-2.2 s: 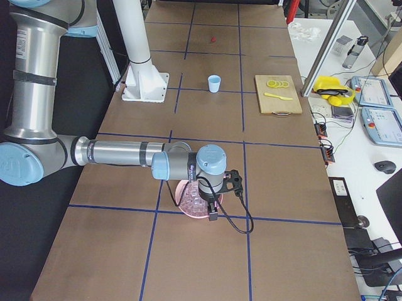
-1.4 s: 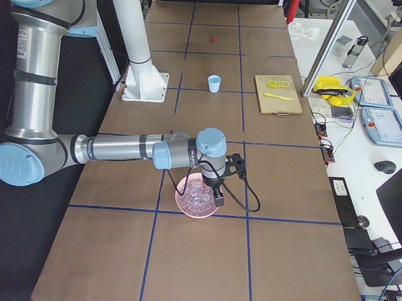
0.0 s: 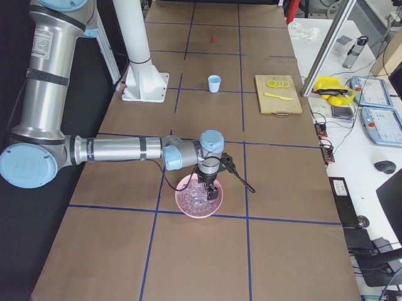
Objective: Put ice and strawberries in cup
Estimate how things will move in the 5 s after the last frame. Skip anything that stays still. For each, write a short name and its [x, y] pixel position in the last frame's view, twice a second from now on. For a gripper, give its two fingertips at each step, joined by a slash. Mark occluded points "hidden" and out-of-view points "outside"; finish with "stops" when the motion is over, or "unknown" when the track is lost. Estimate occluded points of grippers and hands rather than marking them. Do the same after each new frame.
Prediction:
clear ice cube: [209, 196] [209, 196] [209, 196] [210, 195] [212, 191] [221, 169] [226, 141] [224, 110] [220, 92] [215, 76] [213, 75]
robot's right gripper: [201, 183]/[209, 198] [201, 188]/[208, 202] [203, 190]/[210, 202] [204, 193]/[208, 199] [208, 190]/[211, 194] [220, 168]/[222, 172] [228, 134]/[229, 138] [225, 104]/[225, 108] [216, 83]/[216, 85] [215, 74]/[215, 76] [215, 75]/[214, 77]

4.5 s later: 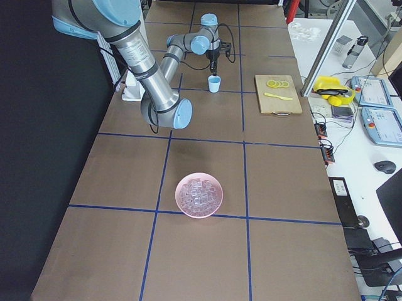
robot's right gripper: [215, 73]/[215, 76] [214, 75]/[214, 77] [213, 75]/[212, 78] [214, 70]/[213, 79] [220, 81]/[221, 91] [218, 109]/[224, 121] [209, 137]/[220, 149] [199, 158]/[214, 168] [191, 172]/[208, 180] [190, 184]/[205, 190] [188, 188]/[202, 194]

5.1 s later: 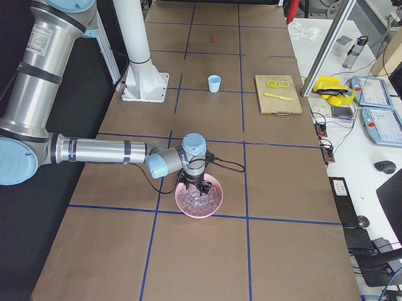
clear ice cube: [193, 192] [193, 192] [193, 192] [194, 191] [195, 187] [197, 184] [202, 164] [208, 139] [211, 116] [211, 95] [212, 73]
robot's right gripper: [188, 188]/[201, 194] [188, 191]/[200, 197] [189, 191]/[200, 196] [190, 190]/[200, 195] [192, 191]/[198, 193] [195, 182]/[200, 185] [200, 163]/[203, 168] [207, 137]/[208, 142] [212, 108]/[212, 112] [211, 79]/[210, 82] [212, 67]/[211, 70]

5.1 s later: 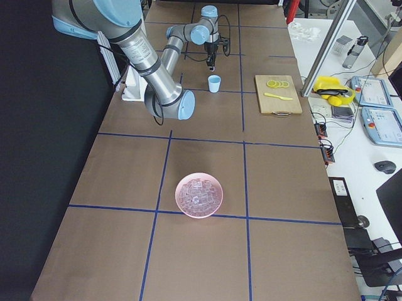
robot's right gripper: [213, 67]/[212, 70] [214, 72]/[213, 74] [215, 71]/[213, 77] [217, 70]/[215, 79] [220, 89]/[222, 100] [217, 124]/[224, 138] [205, 162]/[214, 177] [200, 181]/[209, 195] [191, 192]/[199, 206] [191, 197]/[196, 206] [195, 195]/[197, 199]

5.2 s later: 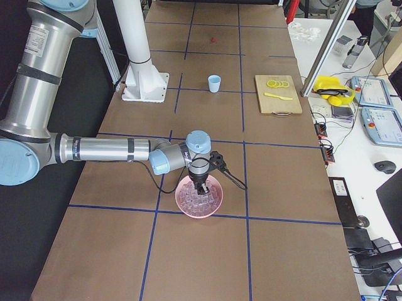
clear ice cube: [200, 193] [213, 169] [226, 146] [230, 123] [224, 103] [217, 86] [214, 77] hidden hidden hidden hidden
robot's right gripper: [197, 189]/[200, 194] [209, 174]/[211, 179] [227, 149]/[228, 153] [230, 116]/[230, 119] [221, 93]/[221, 95] [216, 78]/[215, 80] [213, 76]/[213, 78] [213, 74]/[213, 78] [214, 69]/[213, 78] [225, 72]/[224, 82] [238, 93]/[241, 105]

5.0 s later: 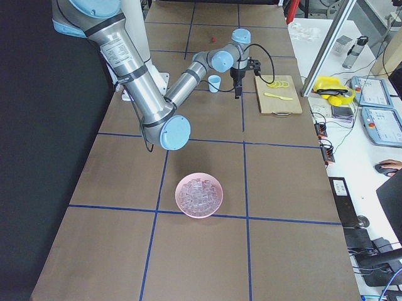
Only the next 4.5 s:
robot's left gripper: outside outside outside outside outside/[221, 4] [218, 14]/[217, 19] [213, 29]/[212, 34] [211, 35]/[210, 40] stops
robot's right gripper: [237, 91]/[240, 103] [244, 124]/[253, 138] [231, 166]/[242, 183] [204, 203]/[211, 225] stops

